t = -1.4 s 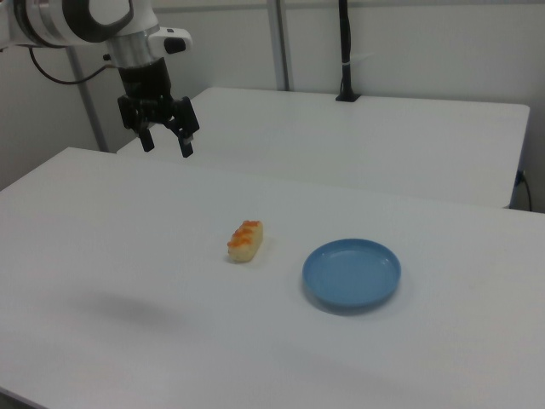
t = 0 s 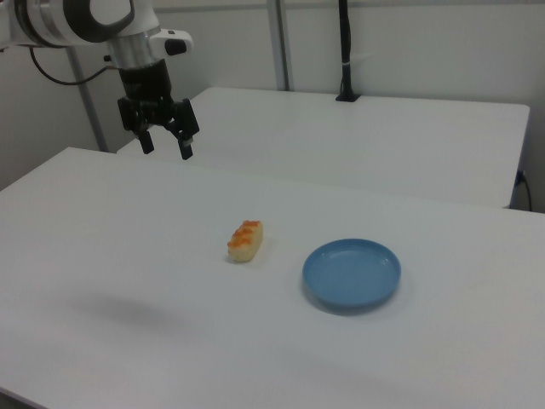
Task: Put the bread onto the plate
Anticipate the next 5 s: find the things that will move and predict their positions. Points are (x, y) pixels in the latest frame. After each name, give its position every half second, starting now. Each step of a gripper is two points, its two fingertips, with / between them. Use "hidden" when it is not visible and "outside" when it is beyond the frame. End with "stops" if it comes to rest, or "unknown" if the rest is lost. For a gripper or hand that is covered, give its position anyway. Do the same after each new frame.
golden bread roll: (246, 241) (246, 241) (246, 241) (246, 241) (246, 241) (246, 241) (246, 241) (246, 241) (271, 238) (297, 234) (320, 248)
gripper: (187, 157)/(152, 153) (187, 158)/(152, 153) (190, 165)/(154, 160) (211, 183)/(176, 178) (242, 219)/(208, 215) (259, 237)/(227, 234) (262, 245)/(230, 242) (260, 250)/(237, 247) (258, 236)/(249, 235) (304, 238)/(292, 237) (350, 259)/(336, 259)

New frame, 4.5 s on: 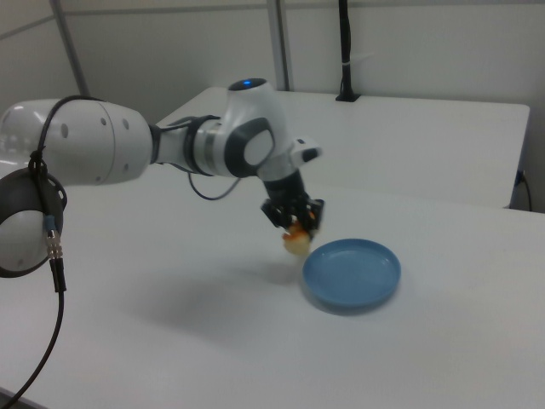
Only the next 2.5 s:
golden bread roll: (300, 233) (323, 250) (341, 264) stops
gripper: (311, 241)/(299, 241) (350, 261)/(336, 261) (358, 268)/(331, 268) (363, 252)/(324, 253) (293, 203)/(258, 203) (202, 161)/(168, 159)

